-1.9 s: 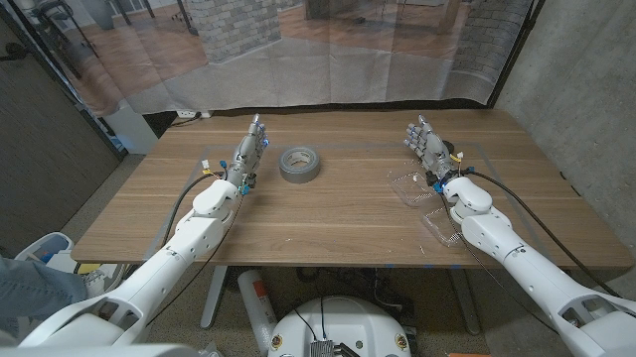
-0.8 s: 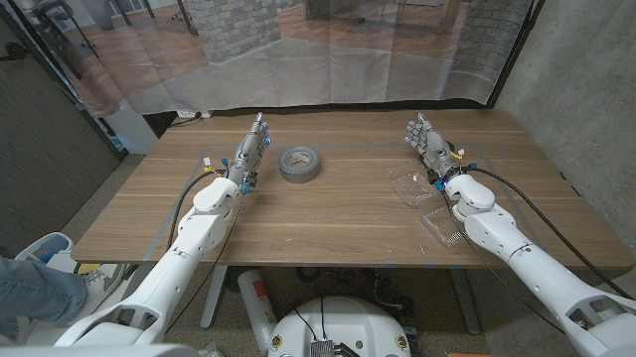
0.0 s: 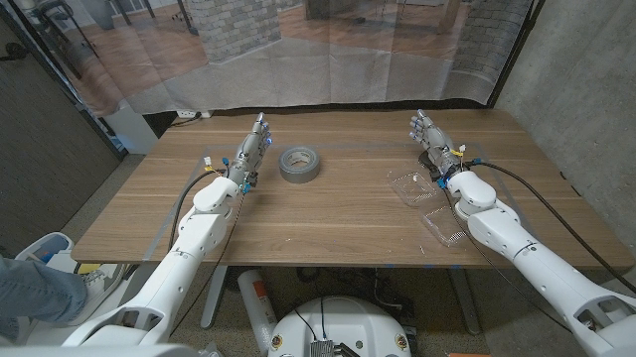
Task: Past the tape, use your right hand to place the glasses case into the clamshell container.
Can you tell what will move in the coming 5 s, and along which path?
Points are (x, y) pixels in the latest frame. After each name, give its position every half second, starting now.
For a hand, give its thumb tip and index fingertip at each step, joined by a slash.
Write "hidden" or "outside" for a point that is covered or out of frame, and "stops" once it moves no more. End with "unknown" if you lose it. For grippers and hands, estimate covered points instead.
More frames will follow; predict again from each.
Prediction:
right robot hand: (421, 120)/(419, 110) (421, 118)/(418, 109) (419, 117)/(418, 109) (418, 115)/(416, 109) (418, 114)/(417, 110) (416, 113)/(420, 112) (415, 115)/(424, 113) (413, 117)/(426, 113) (411, 120)/(427, 114) stops

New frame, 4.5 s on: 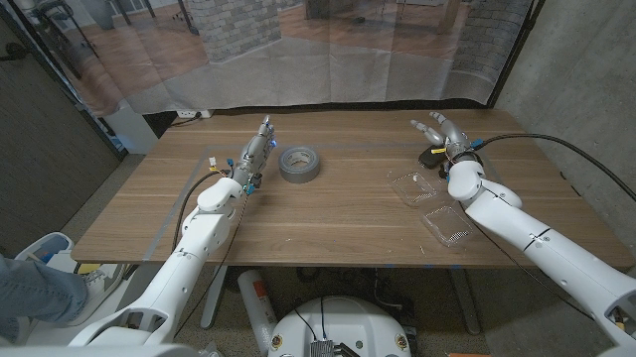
right robot hand: (410, 122)/(430, 113) (410, 123)/(432, 114) (409, 123)/(433, 115) (408, 124)/(434, 116) (408, 127)/(434, 118) (407, 129)/(435, 120) (407, 130)/(436, 122) (407, 131)/(438, 123) (408, 132)/(439, 124) (409, 134)/(439, 127) (409, 137)/(440, 131)

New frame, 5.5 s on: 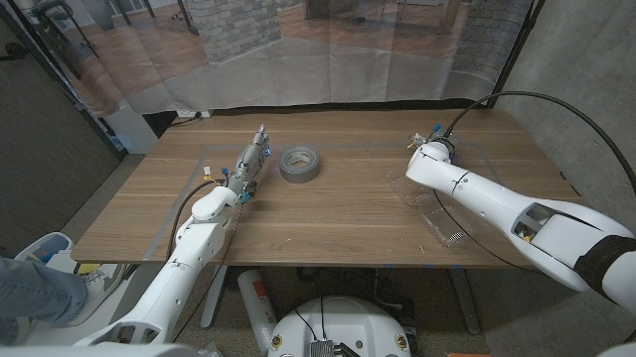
right robot hand: (410, 138)/(441, 133) (413, 140)/(443, 135) (417, 144)/(445, 137) (420, 148)/(446, 139) (422, 151)/(446, 141) (423, 152)/(445, 142) (423, 153)/(445, 142) (423, 153)/(444, 142) (423, 151)/(444, 140) (423, 147)/(443, 136) (423, 141)/(443, 130)

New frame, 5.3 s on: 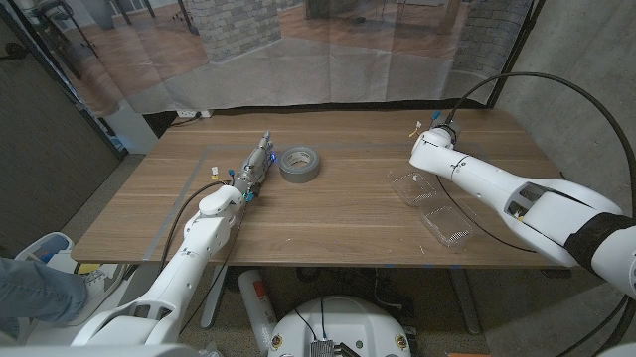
black glasses case: hidden hidden hidden hidden (437, 134) (436, 134) (434, 135) (431, 136) (429, 138) (428, 140) (425, 142)
left robot hand: (267, 140)/(268, 131) (267, 138)/(268, 130) (268, 138)/(269, 128) (268, 137)/(269, 127) (268, 137)/(269, 127) (267, 136)/(268, 126) (263, 134)/(264, 124) (260, 132)/(261, 122) (258, 131)/(260, 121) stops
right robot hand: (423, 137)/(442, 125) (423, 132)/(440, 119) (423, 128)/(437, 114) (422, 126)/(433, 111) (421, 125)/(430, 109) (419, 125)/(426, 108) (418, 125)/(422, 108) (416, 126)/(419, 108) (415, 128)/(417, 110) (414, 131)/(415, 113) (411, 135)/(410, 115)

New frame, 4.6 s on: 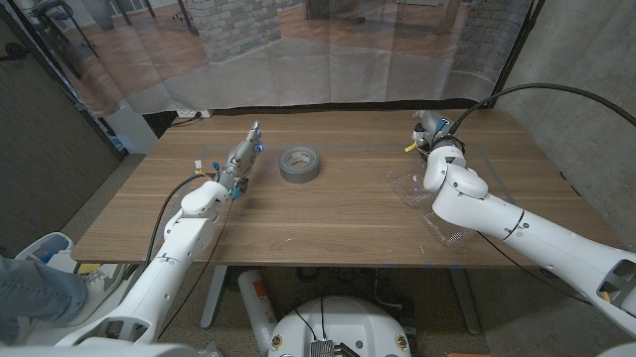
black glasses case: (427, 141) (424, 142) (419, 144) (415, 148) (414, 152) (413, 157) (413, 162) (413, 166) (412, 169) stops
right robot hand: (413, 132)/(414, 114) (410, 135)/(409, 115) (405, 138)/(404, 117) (401, 142)/(400, 120) (400, 146)/(400, 124) (401, 151)/(401, 128) (401, 155)/(403, 134) (401, 158)/(403, 138) (400, 161)/(401, 140) (399, 162)/(400, 143) (395, 161)/(400, 142)

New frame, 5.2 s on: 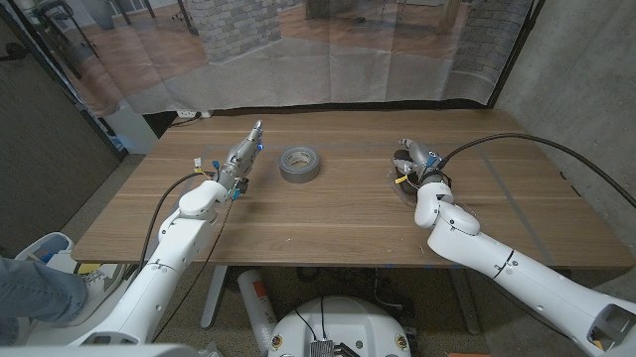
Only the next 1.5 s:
black glasses case: (408, 173) (409, 177) (410, 181) (410, 185)

